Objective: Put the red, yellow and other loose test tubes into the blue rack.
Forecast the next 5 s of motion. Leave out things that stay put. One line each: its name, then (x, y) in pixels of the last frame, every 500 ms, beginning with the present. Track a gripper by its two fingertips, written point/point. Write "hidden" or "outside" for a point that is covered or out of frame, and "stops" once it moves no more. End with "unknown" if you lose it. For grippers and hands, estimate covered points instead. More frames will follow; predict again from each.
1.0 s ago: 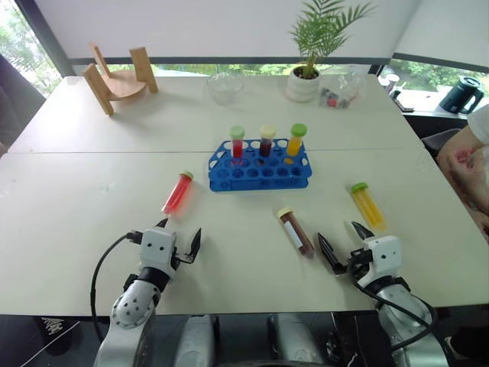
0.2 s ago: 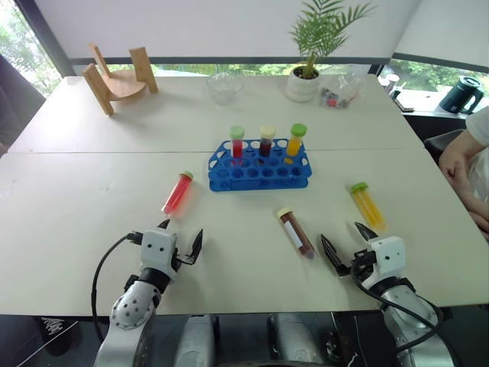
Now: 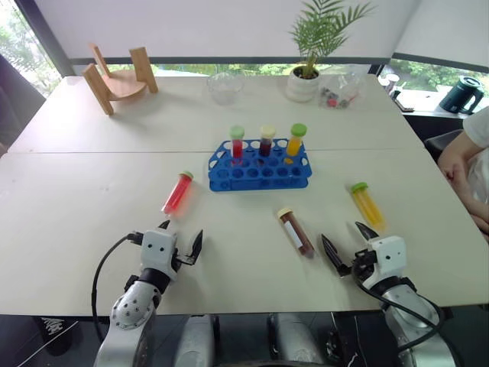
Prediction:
yellow test tube with green cap: (368, 207) (368, 207) (368, 207) (344, 184) (320, 161) (302, 151) (296, 148) (292, 154) (293, 161) stops
brown test tube with white label: (296, 232) (296, 232) (296, 232) (296, 232) (296, 232) (293, 232) (290, 231) (290, 231) (290, 231) (293, 232) (288, 226)
left gripper: (170, 219)/(202, 229) (180, 188)/(206, 215) (196, 172)/(202, 212) (193, 168)/(202, 207) (190, 164)/(202, 202) (193, 159)/(206, 196) (195, 160)/(208, 196) (196, 163)/(210, 200) (199, 167)/(212, 203) (205, 173)/(219, 208) (200, 172)/(215, 207)
right gripper: (321, 234)/(355, 222) (336, 197)/(369, 177) (351, 197)/(373, 188) (329, 173)/(351, 166) (308, 150)/(329, 143) (293, 141)/(312, 138) (287, 138)/(305, 135) (280, 145)/(300, 138) (313, 190)/(335, 164) (284, 229)/(302, 209) (271, 228)/(286, 213)

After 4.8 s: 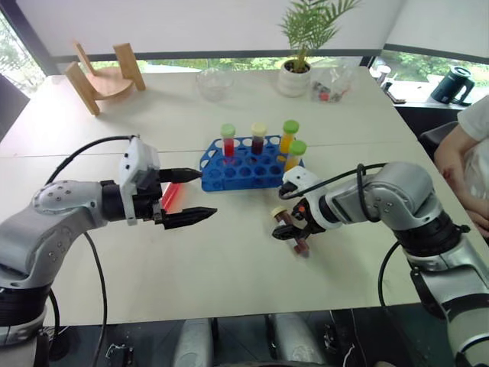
brown test tube with white label: (291, 231) (283, 219) (267, 168) (261, 149) (261, 157) (262, 162) (263, 162) (263, 162) (267, 163) stops
red test tube with green cap: (170, 194) (170, 194) (170, 194) (170, 194) (170, 194) (171, 194) (170, 195) (171, 196) (200, 152) (223, 139) (238, 148)
left gripper: (202, 174)/(217, 209) (197, 167)/(212, 203) (190, 163)/(206, 197) (188, 160)/(204, 194) (189, 160)/(205, 194) (172, 154)/(194, 180) (174, 171)/(189, 182) (174, 180)/(184, 189) (197, 137)/(210, 143) (219, 124)/(233, 130) (233, 136)/(246, 142)
right gripper: (273, 234)/(289, 216) (269, 220)/(281, 208) (256, 163)/(273, 157) (251, 140)/(269, 137) (247, 148)/(269, 139) (265, 189)/(286, 159) (270, 216)/(272, 168) (268, 220)/(268, 168) (267, 214)/(274, 168) (266, 208)/(278, 164) (264, 203)/(278, 160)

